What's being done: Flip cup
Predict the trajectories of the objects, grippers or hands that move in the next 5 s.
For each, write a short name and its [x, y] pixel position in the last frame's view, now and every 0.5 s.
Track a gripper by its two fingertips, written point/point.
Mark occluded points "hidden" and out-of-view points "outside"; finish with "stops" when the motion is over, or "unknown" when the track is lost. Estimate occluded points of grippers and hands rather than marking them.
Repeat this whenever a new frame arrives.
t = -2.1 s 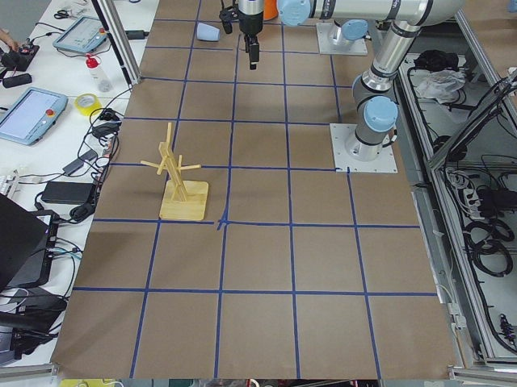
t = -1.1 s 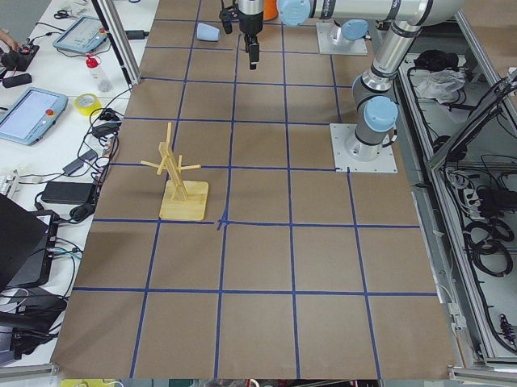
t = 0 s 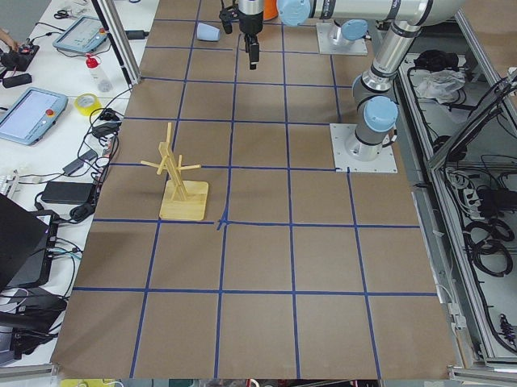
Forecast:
light blue cup: [208, 32] [208, 32] [208, 32] [208, 32] [208, 32] [208, 32] [205, 39] [202, 46] [200, 54] [209, 70] [218, 83]
robot's right gripper: outside [245, 1]/outside [228, 15]/[232, 5] [217, 26]/[222, 15] [211, 36]/[215, 25] [208, 41]/[213, 31] [207, 41]/[211, 32] [202, 43]/[203, 34] [206, 61]/[202, 51] [216, 76]/[204, 67] [227, 87]/[212, 82]

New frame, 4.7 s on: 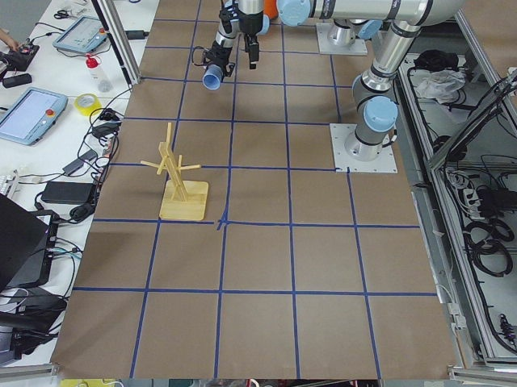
light blue cup: [213, 77] [222, 87] [225, 90] [228, 93] [228, 94] [227, 95] [226, 96] hidden hidden hidden hidden
robot's left gripper: [253, 69]/[248, 54] [253, 70]/[248, 54] [253, 70]/[248, 54] [252, 69]/[248, 53] [248, 74]/[244, 57] [233, 89]/[229, 68] [224, 104]/[221, 81] [222, 105]/[221, 83] [225, 103]/[226, 83] [225, 99]/[226, 80] [224, 91]/[224, 78]
robot's right gripper: [222, 81]/[208, 74] [230, 90]/[215, 86] [235, 93]/[220, 91] [236, 95]/[221, 92] [236, 95]/[221, 93] [236, 92]/[217, 88] [222, 67]/[205, 58] [217, 25]/[208, 14] [234, 11]/outside [237, 11]/outside [232, 3]/outside

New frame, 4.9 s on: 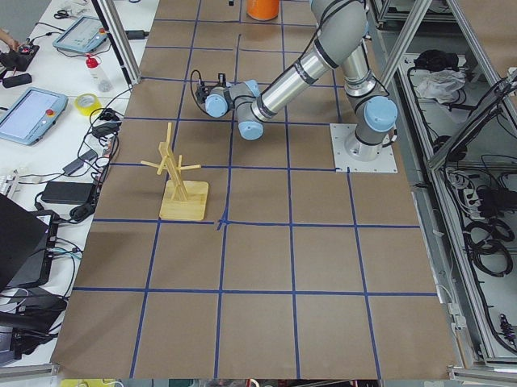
light blue cup: hidden hidden hidden [190, 121] [190, 126] [191, 130] [192, 131] stops
robot's left gripper: [224, 94]/[224, 78] [220, 83]/[220, 82] [204, 76]/[204, 75] [190, 100]/[190, 99] [192, 115]/[192, 114] [192, 117]/[193, 117] [191, 120]/[194, 112] [193, 105]/[199, 90] [217, 72]/[220, 55] [238, 60]/[240, 43] [234, 53]/[235, 37]
robot's right gripper: [233, 7]/outside outside outside outside outside stops

